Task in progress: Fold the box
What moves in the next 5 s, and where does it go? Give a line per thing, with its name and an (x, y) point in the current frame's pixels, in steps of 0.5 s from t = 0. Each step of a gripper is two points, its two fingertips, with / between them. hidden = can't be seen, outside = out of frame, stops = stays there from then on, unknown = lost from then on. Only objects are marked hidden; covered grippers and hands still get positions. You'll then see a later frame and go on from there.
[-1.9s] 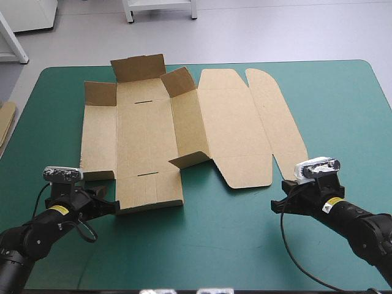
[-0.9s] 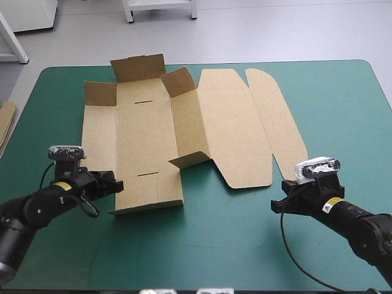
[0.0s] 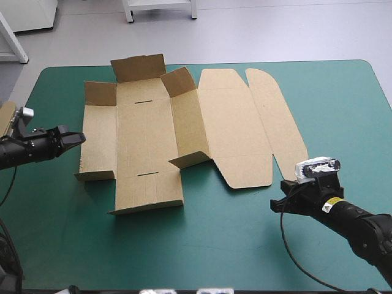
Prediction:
brown cardboard box: (187, 132) (187, 132) (187, 132) (187, 132) (187, 132) (189, 132) (191, 132) (205, 136) (203, 155) (190, 161) (190, 170)
left gripper: (84, 135)/(85, 140) (80, 144)/(75, 152) (80, 145)/(68, 155) (90, 151)/(79, 162) (104, 151)/(93, 160) (105, 149)/(98, 155) (108, 146)/(105, 149) (125, 118)/(121, 120) (138, 105)/(134, 105) (134, 102)/(131, 99) (135, 110)/(131, 106)
right gripper: (281, 185)/(284, 181) (281, 185)/(284, 181) (281, 185)/(284, 181) (281, 185)/(284, 181) (281, 185)/(284, 181) (281, 185)/(284, 181) (281, 185)/(284, 181) (281, 186)/(284, 182) (281, 189)/(284, 185) (281, 192)/(284, 188) (281, 193)/(284, 189)

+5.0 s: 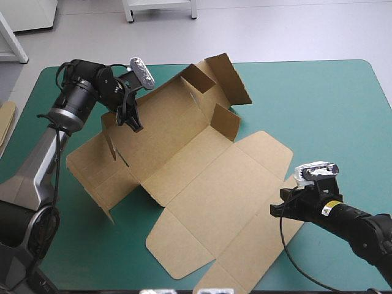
brown cardboard box: (190, 171) (189, 179) (193, 184) (197, 189) (197, 192) (195, 194) (193, 196) stops
left gripper: (135, 111)/(132, 107) (141, 113)/(138, 107) (148, 121)/(145, 115) (155, 129)/(153, 122) (157, 133)/(155, 126) (155, 134)/(154, 126) (154, 135)/(153, 127) stops
right gripper: (281, 193)/(284, 189) (281, 191)/(284, 187) (281, 191)/(284, 187) (282, 192)/(285, 187) (274, 171)/(277, 167) (259, 137)/(264, 131) (247, 101)/(253, 94) (244, 69)/(252, 61) (237, 88)/(248, 78) (238, 95)/(250, 86) (240, 108)/(249, 100)

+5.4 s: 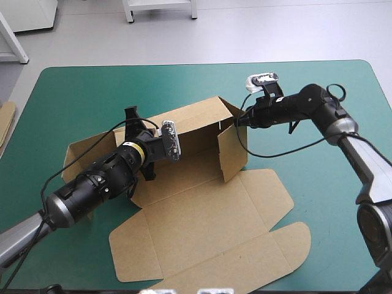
left gripper: (154, 137)/(153, 129) (154, 137)/(153, 129) (154, 137)/(153, 129) (154, 137)/(153, 129) (154, 137)/(153, 129) (154, 137)/(153, 129) (154, 137)/(153, 129) (156, 140)/(152, 129) (163, 151)/(154, 129) (171, 163)/(156, 133) (172, 166)/(156, 138)
right gripper: (241, 118)/(248, 110) (241, 131)/(246, 127) (236, 141)/(242, 135) (231, 145)/(244, 134) (224, 147)/(243, 133) (219, 145)/(240, 132) (223, 138)/(236, 130) (226, 134)/(233, 129) stops

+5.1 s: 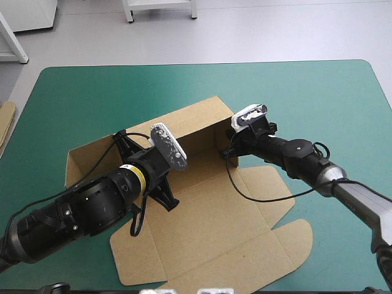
brown cardboard box: (193, 198) (195, 200) (205, 199) (215, 187) (218, 181) (218, 180) (217, 178) (217, 178) (217, 178) (223, 179) (235, 153)
left gripper: (173, 167)/(156, 139) (107, 125)/(87, 108) (70, 109)/(51, 96) (67, 108)/(48, 96) (67, 108)/(48, 96) (67, 108)/(48, 97) (68, 109)/(49, 97) (68, 109)/(49, 97) (69, 108)/(50, 97) (69, 108)/(50, 97) (75, 109)/(59, 99)
right gripper: (226, 134)/(233, 129) (231, 136)/(238, 132) (255, 130)/(261, 127) (268, 115)/(274, 113) (263, 111)/(269, 110) (254, 113)/(264, 111) (256, 112)/(270, 109) (255, 121)/(270, 116) (253, 128)/(268, 122) (258, 125)/(267, 122) (282, 98)/(288, 96)

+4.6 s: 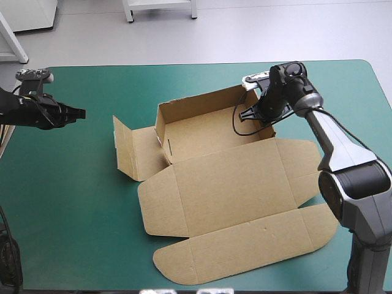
brown cardboard box: (225, 179) (239, 141) (246, 134) (247, 127) (227, 120) (214, 117) (218, 122) (222, 127) (225, 133) (227, 139) (226, 142)
left gripper: (69, 108)/(50, 97) (78, 109)/(63, 100) (89, 104)/(79, 99) (87, 96)/(81, 95) (81, 93)/(76, 94) (89, 91)/(85, 93) (111, 85)/(107, 89) (126, 81)/(123, 85) (135, 78)/(132, 83) (145, 77)/(141, 81) (153, 82)/(147, 84)
right gripper: (261, 124)/(266, 122) (290, 88)/(297, 85) (304, 78)/(310, 75) (310, 69)/(316, 66) (301, 61)/(307, 58) (294, 54)/(300, 51) (293, 57)/(299, 55) (289, 63)/(295, 60) (282, 69)/(289, 67) (276, 76)/(282, 73) (271, 80)/(277, 78)

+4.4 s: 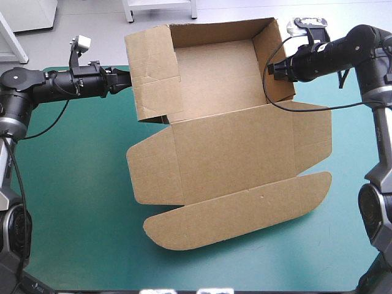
brown cardboard box: (227, 138) (226, 142) (225, 145) (222, 147) (215, 151) (212, 156) (212, 158) (212, 159) (210, 162) (205, 169) (201, 175)
left gripper: (143, 76)/(140, 81) (152, 81)/(146, 83) (160, 87)/(151, 86) (167, 93)/(156, 90) (163, 104)/(152, 98) (154, 108)/(144, 102) (151, 110)/(140, 107) (149, 113)/(138, 112) (149, 115)/(137, 115) (149, 117)/(139, 117) (149, 119)/(140, 119)
right gripper: (276, 75)/(283, 73) (271, 80)/(278, 77) (266, 84)/(273, 81) (261, 88)/(268, 86) (253, 92)/(259, 90) (246, 96)/(253, 94) (244, 99)/(250, 96) (244, 99)/(250, 97) (243, 104)/(249, 102) (242, 113)/(248, 111) (241, 119)/(247, 118)

